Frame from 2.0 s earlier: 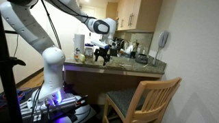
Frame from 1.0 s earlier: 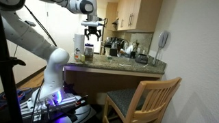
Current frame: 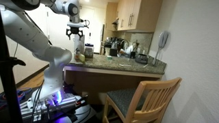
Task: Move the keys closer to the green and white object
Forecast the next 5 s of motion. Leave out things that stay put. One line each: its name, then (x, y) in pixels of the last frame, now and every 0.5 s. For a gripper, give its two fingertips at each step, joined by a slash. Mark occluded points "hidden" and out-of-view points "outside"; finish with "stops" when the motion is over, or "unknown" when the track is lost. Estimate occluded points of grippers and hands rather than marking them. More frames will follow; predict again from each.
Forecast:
gripper: (80, 40)/(71, 39) (80, 44)/(71, 44) (80, 47)/(72, 47) (80, 47)/(73, 48) (80, 49)/(73, 50) (79, 51)/(75, 51) (80, 50)/(76, 51) (85, 43)/(81, 43) (87, 41)/(80, 41) (76, 45)/(67, 42) (73, 52)/(65, 51)

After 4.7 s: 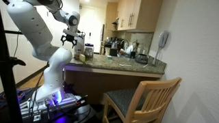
keys: (79, 51) hidden hidden hidden hidden hidden hidden (82, 47) (93, 51) (104, 55) (106, 55)
yellow sponge: (82, 58) (82, 58) (82, 58) (82, 58) (80, 57) (79, 58) (78, 59) stops
gripper: (73, 48)/(64, 46) (76, 54)/(67, 53) (78, 57)/(70, 56) (77, 58)/(71, 57) (75, 58)/(73, 58) (74, 56)/(73, 56) (76, 46)/(75, 46) (82, 41)/(81, 41) (97, 47)/(96, 46) (103, 51)/(103, 51) (109, 49)/(108, 49)

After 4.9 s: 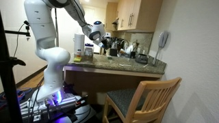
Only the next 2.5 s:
keys: (105, 55) (106, 56) (107, 58) (108, 59) stops
gripper: (107, 49)/(107, 49) (109, 50)/(109, 49) (108, 53)/(108, 53) (112, 58)/(112, 57) (112, 59)/(112, 59) (113, 58)/(113, 56)

